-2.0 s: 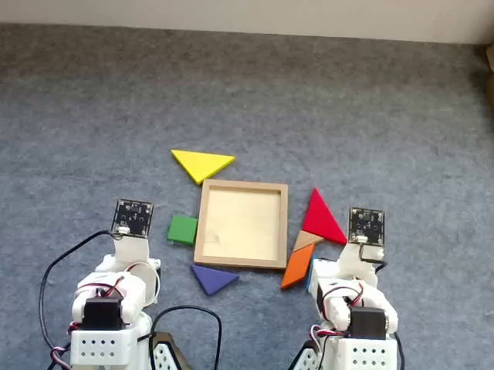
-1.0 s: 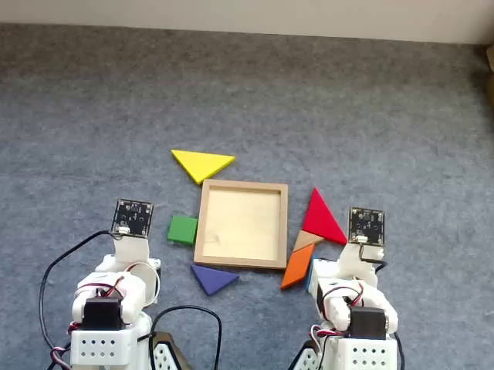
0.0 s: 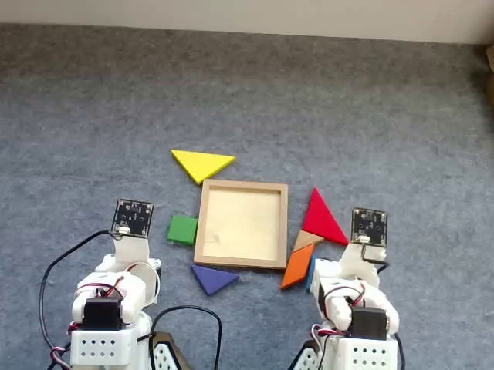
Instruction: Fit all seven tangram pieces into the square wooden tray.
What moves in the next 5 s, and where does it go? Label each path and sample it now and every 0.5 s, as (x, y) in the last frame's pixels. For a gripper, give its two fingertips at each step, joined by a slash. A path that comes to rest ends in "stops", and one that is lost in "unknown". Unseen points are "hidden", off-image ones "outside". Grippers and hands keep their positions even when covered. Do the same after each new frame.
red triangle tangram piece: (322, 220) (322, 220) (322, 220) (323, 221) (325, 221) (338, 223) (357, 226) stops
right gripper: (347, 262)/(353, 263) (343, 224)/(350, 224) (326, 219)/(333, 218) (318, 217)/(325, 216) (320, 217)/(327, 216) (336, 216)/(343, 216) (360, 214)/(367, 214) (347, 207)/(361, 210) (338, 214)/(364, 217) (333, 220)/(367, 222) (336, 221)/(371, 224)

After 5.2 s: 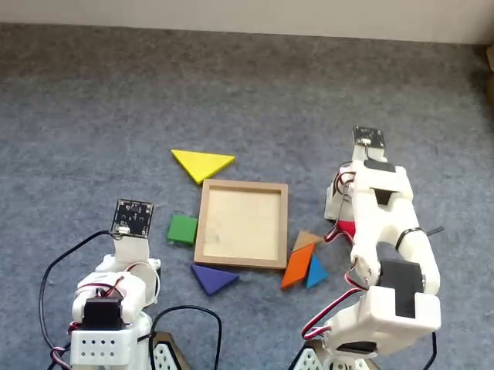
right gripper: (337, 221)/(372, 224) (339, 224)/(373, 225) (329, 208)/(366, 207) (334, 223)/(370, 225) (335, 226)/(370, 228) (334, 224)/(370, 226) (334, 216)/(369, 220) (335, 209)/(369, 216) (334, 215)/(370, 221) (334, 220)/(370, 225) (335, 222)/(370, 226)

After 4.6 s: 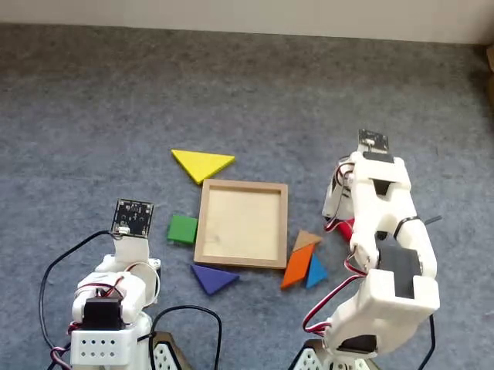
red triangle tangram piece: (359, 227) (359, 227) (359, 227) (358, 227) (358, 227) (359, 227) (359, 227) (359, 227) (359, 227) (357, 227) (334, 220)
right gripper: (334, 221)/(370, 226) (335, 222)/(370, 226) (336, 219)/(371, 223) (332, 221)/(369, 223) (330, 225)/(368, 227) (335, 223)/(370, 227) (335, 223)/(370, 227) (334, 223)/(370, 227) (336, 222)/(371, 228) (335, 222)/(369, 227) (313, 215)/(347, 216)

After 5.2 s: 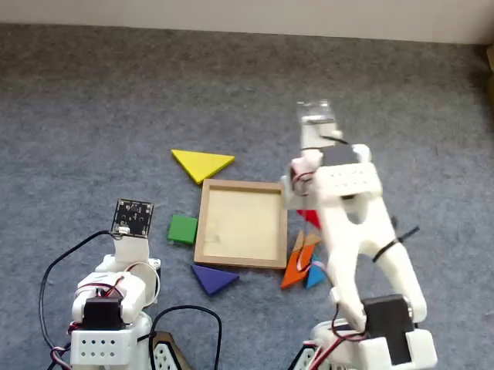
red triangle tangram piece: (320, 214) (278, 219) (261, 230) (262, 243) (262, 243) (266, 242) (282, 241) (282, 241) (277, 236) (264, 224) (262, 222)
right gripper: (299, 210)/(333, 208) (255, 217)/(289, 214) (243, 220)/(272, 218) (242, 220)/(273, 220) (246, 224)/(275, 215) (250, 248)/(276, 238) (262, 234)/(285, 227) (273, 238)/(291, 230) (274, 235)/(290, 228) (261, 220)/(277, 215) (268, 218)/(284, 214)

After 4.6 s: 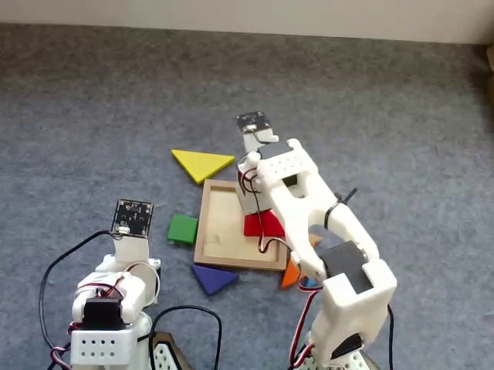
red triangle tangram piece: (262, 221) (262, 222) (262, 222) (254, 227) (254, 227) (260, 227) (266, 227) stops
left gripper: (137, 261)/(131, 260) (137, 261)/(131, 260) (137, 261)/(131, 260) (137, 261)/(131, 260) (137, 261)/(131, 260) (137, 261)/(131, 260) (137, 261)/(131, 260) (137, 261)/(131, 260) (137, 261)/(131, 260) (135, 258)/(129, 257) (124, 244)/(118, 244)
right gripper: (258, 217)/(274, 213) (271, 219)/(286, 215) (284, 220)/(298, 217) (273, 242)/(286, 237) (256, 224)/(269, 217) (263, 227)/(275, 221) (269, 229)/(281, 224) (284, 225)/(296, 221) (302, 225)/(314, 222) (315, 231)/(328, 229) (321, 240)/(334, 238)

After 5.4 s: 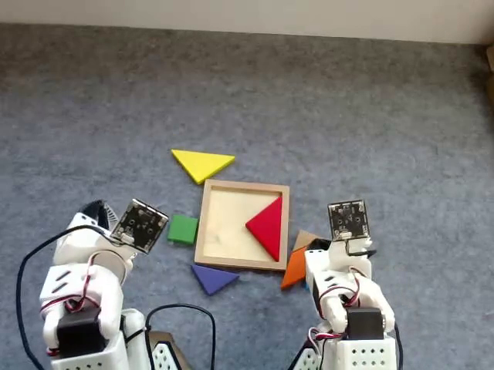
yellow triangle tangram piece: (201, 163) (201, 163) (201, 163) (201, 163) (201, 161) (201, 161) (201, 155) (204, 147) (205, 145) (201, 140) (201, 140)
left gripper: (107, 204)/(100, 200) (121, 174)/(117, 169) (161, 169)/(159, 162) (194, 175)/(194, 168) (196, 174)/(196, 166) (194, 174)/(193, 166) (190, 168)/(189, 160) (194, 159)/(192, 152) (205, 145)/(201, 140) (210, 148)/(205, 143) (211, 153)/(207, 146)

